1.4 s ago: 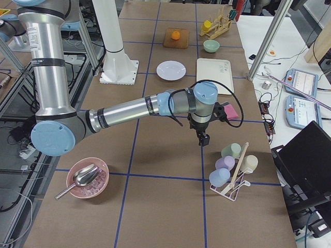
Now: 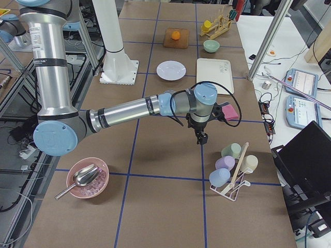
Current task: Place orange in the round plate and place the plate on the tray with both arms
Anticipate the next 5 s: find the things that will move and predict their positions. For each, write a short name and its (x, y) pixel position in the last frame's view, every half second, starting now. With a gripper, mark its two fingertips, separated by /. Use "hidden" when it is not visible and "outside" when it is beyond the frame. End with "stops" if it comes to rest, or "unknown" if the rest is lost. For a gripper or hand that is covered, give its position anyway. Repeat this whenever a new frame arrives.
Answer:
orange: (176, 35) (176, 35) (176, 35) (176, 35) (176, 35) (176, 35) (175, 46) (173, 57) (172, 62) (171, 67) (170, 70)
robot's left gripper: outside/(183, 2) (186, 6)/(182, 10) (181, 24)/(177, 29) (179, 29)/(175, 34) (179, 32)/(175, 37) (178, 34)/(175, 38) (176, 41)/(174, 45) (176, 57)/(175, 62) (174, 64)/(172, 70) (173, 67)/(171, 73) (176, 59)/(173, 65)
robot's right gripper: (190, 128)/(198, 143) (189, 123)/(198, 136) (190, 121)/(199, 135) (190, 122)/(199, 135) (190, 122)/(199, 135) (190, 121)/(199, 135) (189, 121)/(199, 135) (189, 121)/(198, 134) (189, 120)/(198, 133) (189, 120)/(198, 133) (190, 115)/(198, 128)

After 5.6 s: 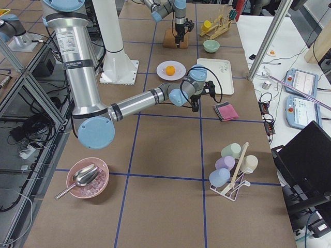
orange: (170, 70) (170, 70) (170, 70) (170, 70) (170, 70) (171, 70) (177, 66) (189, 63) (208, 59) (218, 70) (216, 70)
round white plate: (171, 70) (171, 70) (171, 70) (171, 70) (171, 70) (172, 70) (174, 66) (184, 62) (204, 58) (214, 68) (213, 70)
robot's left gripper: (183, 41)/(179, 47) (189, 26)/(184, 31) (195, 14)/(189, 18) (195, 13)/(190, 16) (195, 13)/(190, 16) (195, 13)/(190, 16) (195, 12)/(190, 16) (195, 12)/(190, 16) (194, 11)/(189, 14) (191, 9)/(186, 13) (191, 9)/(186, 13)
robot's right gripper: (191, 97)/(194, 110) (190, 79)/(188, 92) (179, 68)/(175, 80) (168, 70)/(164, 80) (168, 72)/(164, 82) (169, 72)/(166, 81) (170, 74)/(169, 75) (178, 66)/(178, 66) (199, 65)/(199, 65) (209, 73)/(209, 73) (207, 68)/(204, 73)

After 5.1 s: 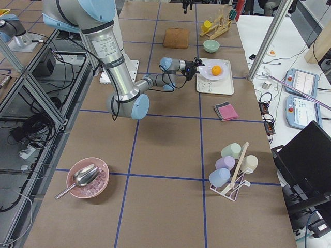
robot's left gripper: (191, 9)/(186, 13) (191, 9)/(186, 12) (191, 8)/(186, 12) (191, 8)/(186, 12) (190, 6)/(185, 10) (189, 4)/(184, 8) (187, 2)/(182, 6) outside outside outside outside
robot's right gripper: (204, 66)/(200, 72) (192, 65)/(186, 76) (196, 73)/(192, 88) (201, 96)/(202, 112) (200, 110)/(205, 126) (200, 132)/(209, 146) (196, 139)/(208, 153) (190, 137)/(200, 152) (188, 138)/(198, 153) (189, 133)/(199, 148) (189, 132)/(199, 147)

